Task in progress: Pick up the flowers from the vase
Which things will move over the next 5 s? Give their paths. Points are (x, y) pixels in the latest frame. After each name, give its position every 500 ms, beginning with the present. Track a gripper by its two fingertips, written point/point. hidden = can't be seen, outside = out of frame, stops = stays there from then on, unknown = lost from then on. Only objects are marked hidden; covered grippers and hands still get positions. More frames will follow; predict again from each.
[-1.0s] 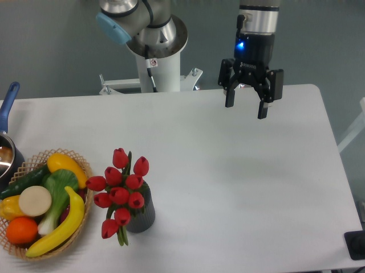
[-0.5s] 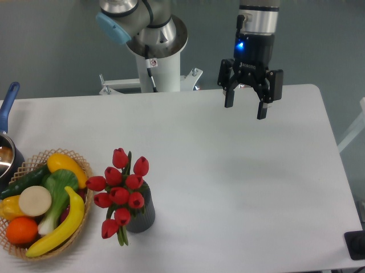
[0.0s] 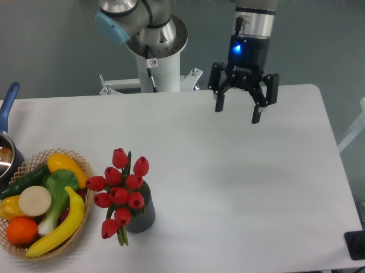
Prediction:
gripper: (255, 121)/(221, 111) (241, 133)/(202, 121) (215, 151)/(180, 134) (189, 168)/(159, 147) (171, 175)/(143, 150) (157, 184)/(133, 158) (151, 195)/(128, 167) (150, 198)/(126, 171) (145, 205)/(122, 177) (138, 207)/(117, 178) (134, 207)/(113, 178)

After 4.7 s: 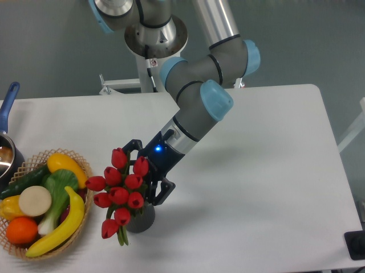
red tulip bouquet: (120, 193) (115, 189) (114, 187) (114, 188) (116, 188) (119, 186) (123, 182) (125, 172) (129, 159) (147, 149) (163, 145)
gripper: (137, 207)/(116, 178) (132, 206)/(114, 181) (126, 203)/(115, 186) (125, 202)/(114, 187) (128, 202)/(118, 187) (131, 203)/(118, 188) (132, 200)/(116, 185) (132, 190)/(115, 174) (130, 180)/(112, 163) (147, 172)/(127, 155) (162, 172)/(141, 155)

